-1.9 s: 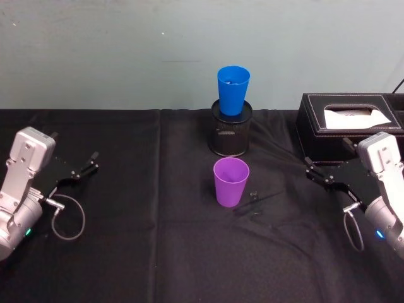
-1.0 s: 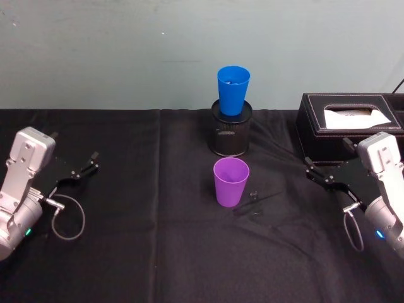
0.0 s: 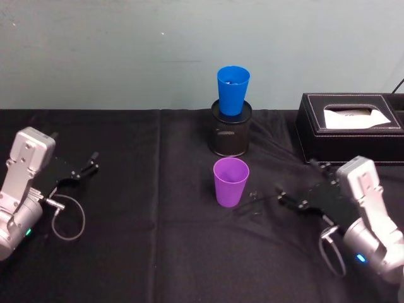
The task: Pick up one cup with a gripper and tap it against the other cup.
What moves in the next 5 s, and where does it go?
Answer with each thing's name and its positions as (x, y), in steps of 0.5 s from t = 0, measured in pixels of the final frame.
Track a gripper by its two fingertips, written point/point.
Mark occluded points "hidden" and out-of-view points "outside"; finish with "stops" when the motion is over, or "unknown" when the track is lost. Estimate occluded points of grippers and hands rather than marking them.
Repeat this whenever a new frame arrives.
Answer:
purple plastic cup: (230, 181) (230, 181) (230, 181) (229, 180) (229, 180) (229, 180) (229, 180) (229, 175) (235, 161) (237, 153) (237, 151)
robot's right gripper: (281, 184)/(314, 162) (235, 196)/(265, 172) (221, 188)/(251, 167) (215, 181)/(245, 162) (208, 180)/(238, 161) (208, 179)/(238, 160) (208, 180)/(238, 161) (210, 174)/(232, 160) (217, 159)/(240, 145) (218, 149)/(241, 134) (218, 148)/(241, 134)

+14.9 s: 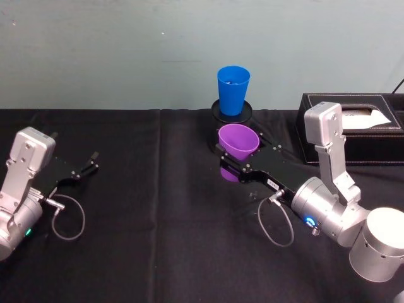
purple plastic cup: (237, 151) (237, 151) (237, 151) (237, 151) (241, 148) (257, 134) (253, 123) (246, 113) (243, 110) stops
robot's right gripper: (218, 148)/(241, 134) (218, 148)/(241, 134) (218, 148)/(241, 134) (218, 148)/(241, 134) (218, 148)/(241, 134) (242, 126)/(266, 117) (236, 116)/(259, 109) (227, 106)/(250, 98) (225, 102)/(249, 95) stops

